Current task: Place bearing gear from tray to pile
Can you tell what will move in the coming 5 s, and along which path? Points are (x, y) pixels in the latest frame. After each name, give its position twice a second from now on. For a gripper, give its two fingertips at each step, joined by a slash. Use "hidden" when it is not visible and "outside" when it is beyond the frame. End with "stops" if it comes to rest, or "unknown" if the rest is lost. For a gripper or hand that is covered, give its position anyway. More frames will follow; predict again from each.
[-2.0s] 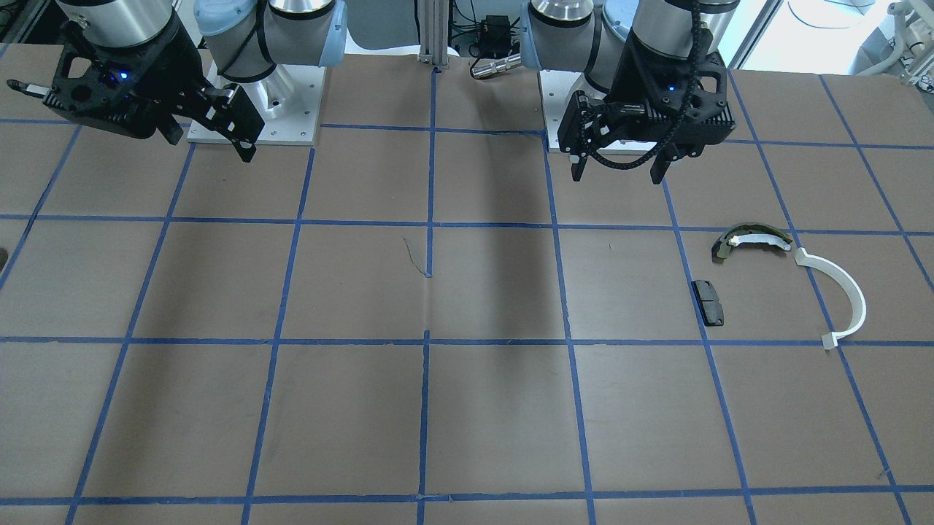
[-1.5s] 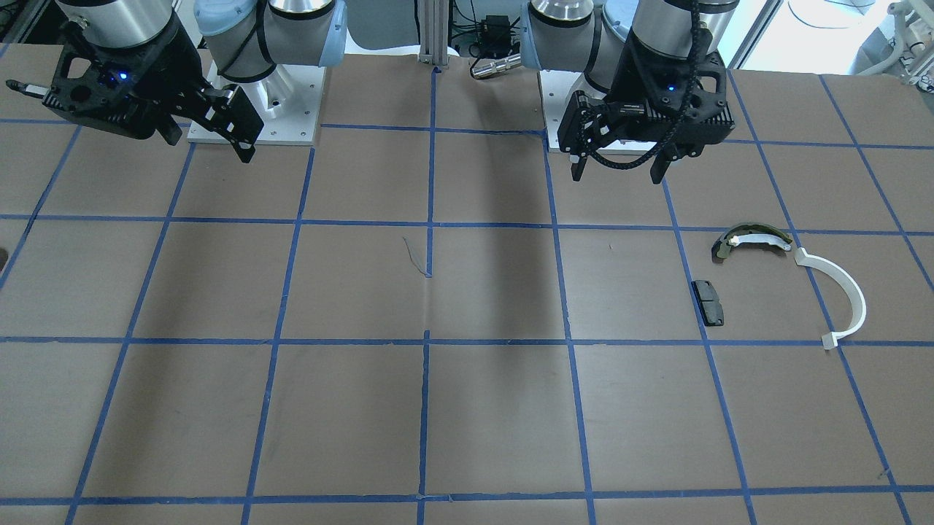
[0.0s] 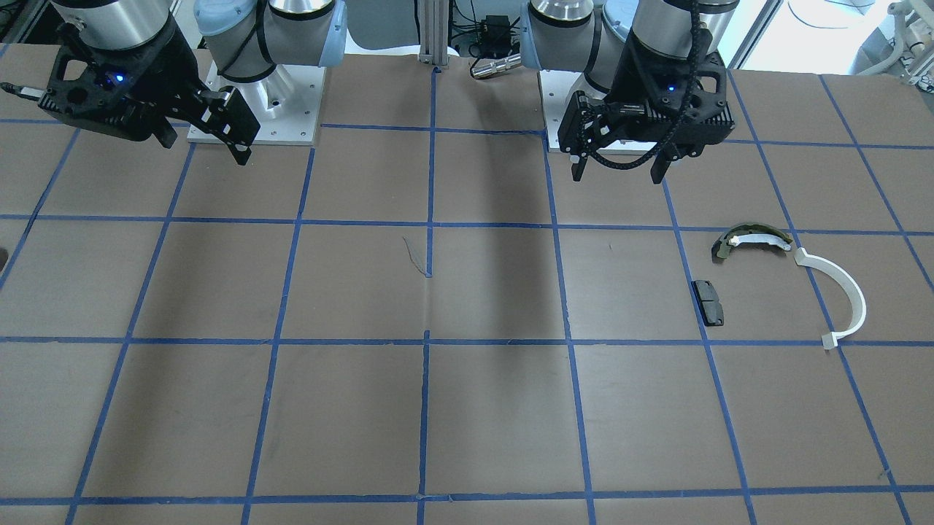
robot's right gripper: (243, 159)/(175, 143) (228, 166)/(160, 149) (115, 181)/(53, 160) (16, 206)/outside outside outside outside outside outside outside outside

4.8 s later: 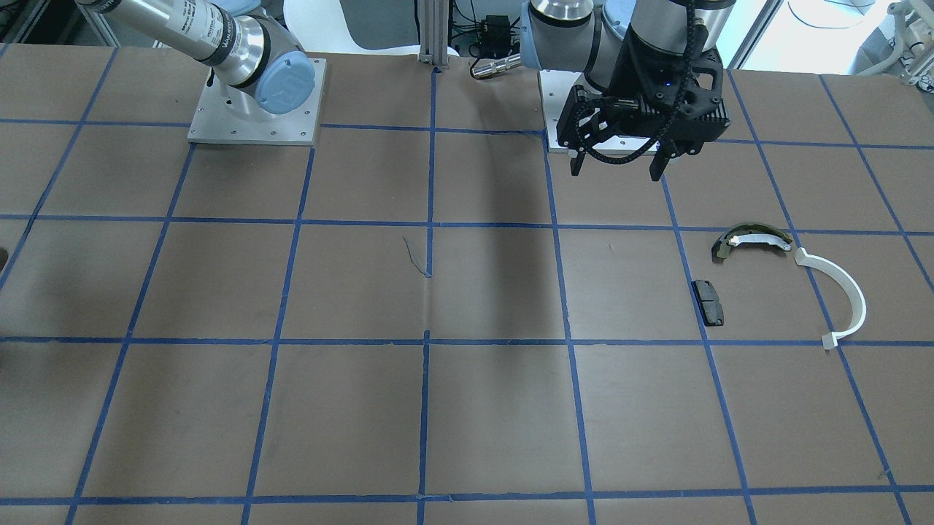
robot's left gripper: (650, 176)/(577, 171) (651, 176)/(578, 171) (650, 177)/(578, 171) (650, 177)/(577, 171) (650, 177)/(577, 171) (650, 176)/(578, 171) (651, 176)/(578, 171) (651, 176)/(578, 171) (651, 176)/(578, 171) (648, 179)/(576, 174) (626, 224)/(557, 221)
robot's right gripper: outside outside outside outside (57, 329)/(43, 324) (270, 331)/(256, 325) (394, 313)/(381, 308) (441, 293)/(428, 290) (458, 297)/(429, 289) (423, 324)/(374, 309) (300, 354)/(248, 342)

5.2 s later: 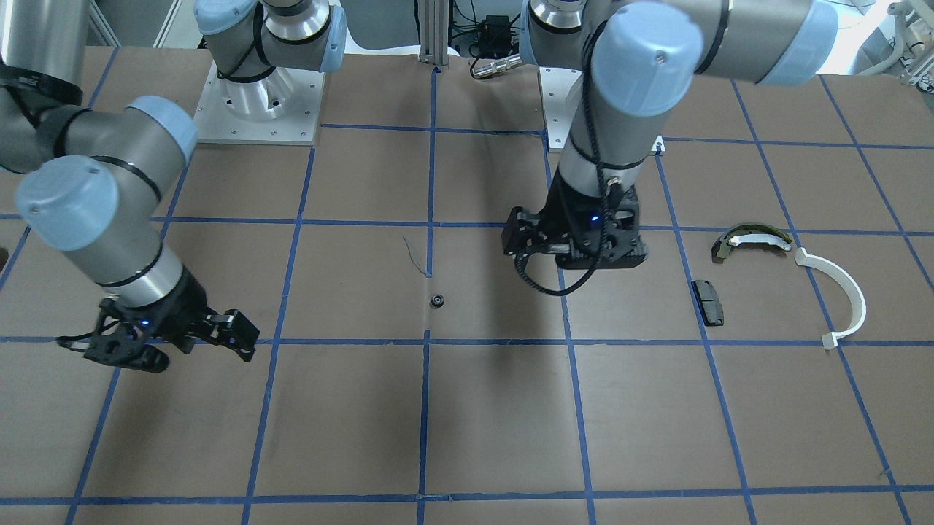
small black bearing gear: (438, 300) hidden hidden hidden hidden hidden hidden hidden hidden (743, 312) (743, 312)
robot's left gripper: (595, 256)/(530, 257) (508, 291)/(451, 296) (488, 301)/(437, 304) (468, 301)/(419, 303) (457, 301)/(412, 302) (443, 303)/(428, 303) (469, 305)/(456, 306) (595, 309)/(581, 311) (722, 302)/(709, 303) (759, 308)/(745, 308) (803, 303)/(760, 305)
robot's right gripper: (256, 356)/(201, 347) (122, 332)/(64, 332) (37, 303)/outside outside outside outside outside outside outside outside outside

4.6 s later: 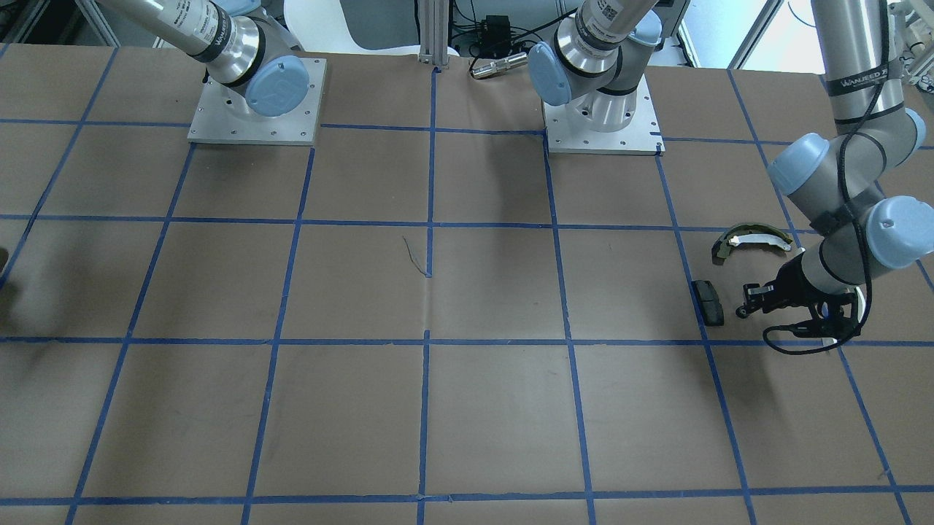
small black bearing gear: hidden hidden hidden hidden (104, 337) (179, 329) (296, 317) (387, 301) (443, 282) (447, 287) (451, 291)
robot's left gripper: (762, 310)/(746, 310) (812, 305)/(762, 309) (808, 294)/(750, 296) (730, 231)/(661, 233) (686, 209)/(612, 208) (672, 216)/(598, 210) (671, 215)/(598, 210) (681, 216)/(607, 215) (677, 205)/(605, 203) (668, 207)/(598, 204) (617, 216)/(554, 215)
robot's right gripper: outside outside outside outside (43, 332)/(30, 344) (206, 326)/(194, 336) (337, 317)/(324, 324) (413, 292)/(400, 298) (450, 278)/(438, 283) (458, 287)/(439, 294) (444, 300)/(393, 314)

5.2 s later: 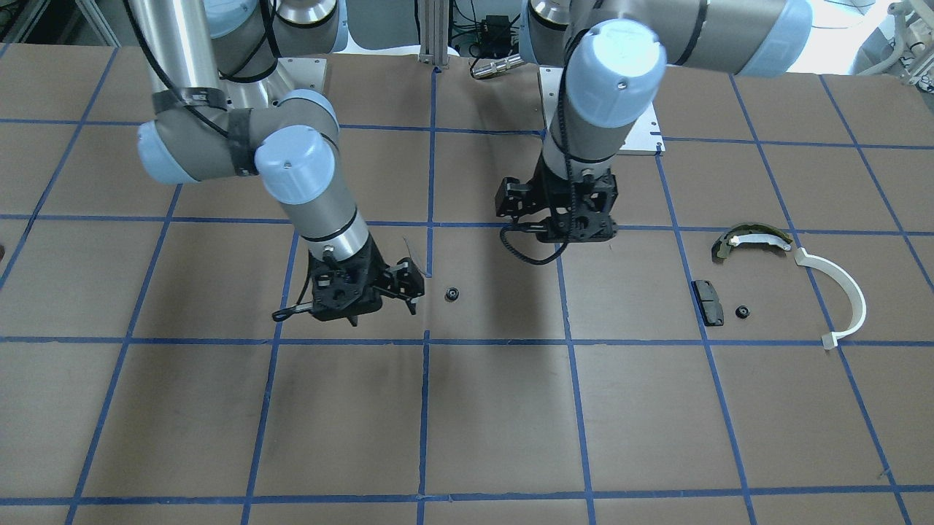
robot's left gripper: (578, 221)/(519, 222) (500, 258)/(448, 264) (476, 277)/(428, 286) (474, 283)/(426, 291) (468, 288)/(432, 295) (457, 293)/(444, 295) (519, 293)/(506, 296) (616, 294)/(603, 296) (698, 295)/(685, 295) (764, 304)/(751, 303) (768, 311)/(755, 309)
robot's right gripper: (413, 310)/(360, 320) (284, 304)/(224, 300) (236, 273)/(172, 263) (226, 257)/(162, 244) (228, 214)/(160, 197) (240, 224)/(172, 207) (247, 225)/(181, 209) (244, 211)/(177, 196) (247, 200)/(179, 185) (248, 195)/(182, 180) (249, 184)/(182, 169)

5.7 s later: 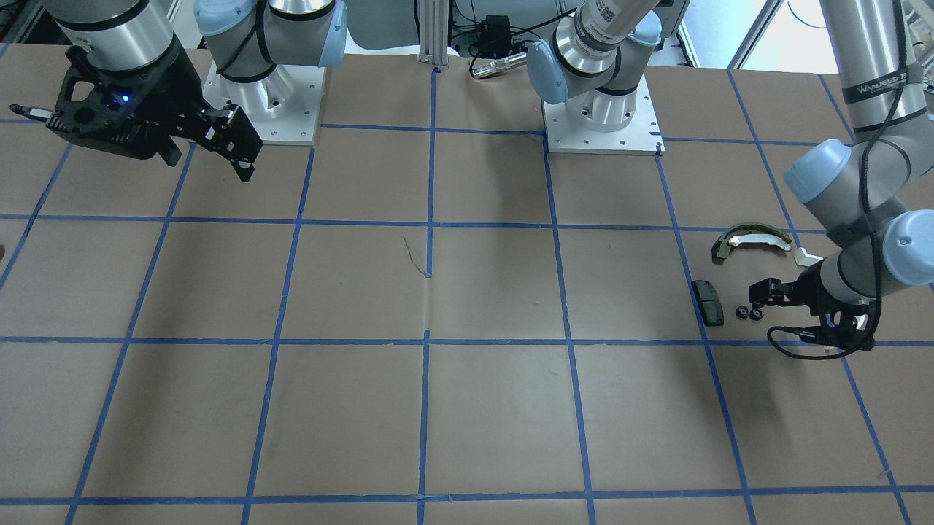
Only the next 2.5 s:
robot's left gripper: (805, 312)/(755, 305) (810, 285)/(752, 283) (739, 209)/(670, 215) (681, 171)/(611, 172) (679, 178)/(607, 172) (681, 179)/(608, 173)
robot's right gripper: (247, 176)/(180, 161) (251, 170)/(185, 156) (254, 154)/(188, 141) stops

